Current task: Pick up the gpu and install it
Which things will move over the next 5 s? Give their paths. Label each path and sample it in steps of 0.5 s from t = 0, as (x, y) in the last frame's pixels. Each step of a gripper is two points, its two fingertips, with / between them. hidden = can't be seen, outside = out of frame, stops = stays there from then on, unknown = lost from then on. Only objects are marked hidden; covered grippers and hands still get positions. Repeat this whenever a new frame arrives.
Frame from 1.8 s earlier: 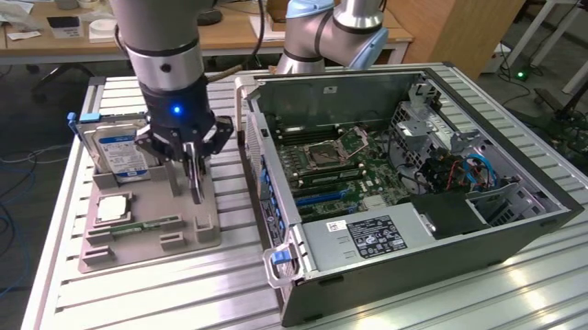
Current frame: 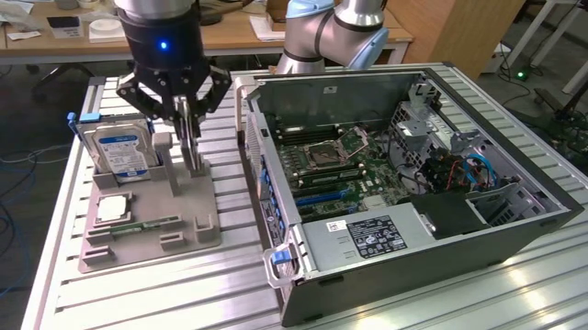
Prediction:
graphics card: (186, 129) (184, 121) (182, 112) (181, 103) (179, 98) (179, 95) (178, 91) (180, 90) (183, 89) (188, 89) (194, 89)
gripper: (196, 134)/(182, 136) (194, 125)/(180, 126) (193, 117)/(178, 118) (191, 111)/(177, 112) (189, 110)/(174, 111) (188, 106)/(174, 108) (188, 102)/(173, 103) (188, 102)/(173, 103) (192, 101)/(178, 103) (198, 101)/(183, 102) (204, 100)/(189, 102)

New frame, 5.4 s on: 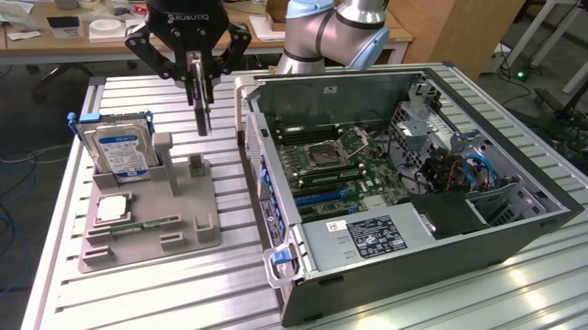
graphics card: (199, 88) (206, 87) (212, 87) (218, 87) (223, 86) (228, 86) (233, 86) (239, 85) (246, 85) (251, 85) (255, 85)
gripper: (208, 100)/(194, 101) (214, 100)/(200, 101) (220, 99)/(206, 100) (225, 99)/(211, 100) (230, 98)/(216, 99) (234, 98)/(220, 99) (238, 98)/(225, 99) (244, 97)/(230, 98) (250, 97)/(236, 98) (254, 96)/(241, 98) (257, 96)/(244, 97)

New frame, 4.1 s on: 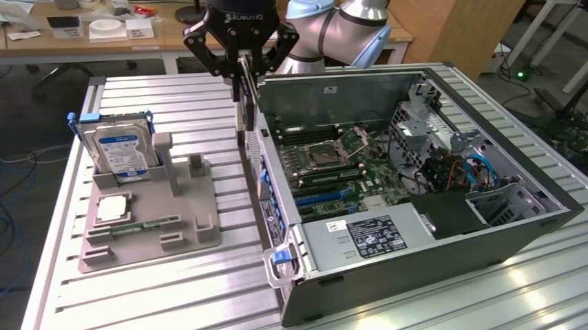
graphics card: (247, 85) (251, 85) (256, 85) (260, 85) (265, 84) (271, 84) (278, 84) (283, 83) (290, 82) (298, 82) (305, 82)
gripper: (251, 97)/(237, 98) (255, 96)/(242, 98) (258, 96)/(244, 97) (261, 96)/(248, 97) (267, 96)/(253, 97) (273, 95)/(260, 96) (279, 95)/(266, 96) (284, 94)/(271, 95) (291, 94)/(279, 95) (300, 93)/(287, 94) (305, 93)/(293, 94)

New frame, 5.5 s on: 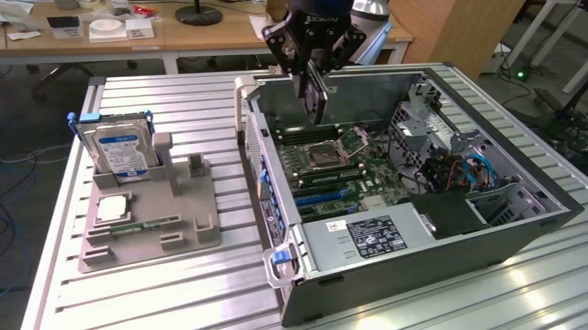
graphics card: (311, 82) (321, 82) (331, 81) (341, 80) (350, 80) (359, 79) (369, 79) (378, 78) (383, 78) stops
gripper: (312, 93)/(300, 94) (322, 92)/(310, 93) (332, 92)/(320, 93) (340, 91)/(329, 92) (350, 91)/(339, 92) (362, 90)/(351, 91) (373, 90)/(362, 90) (382, 89)/(372, 90) (387, 89)/(377, 90) stops

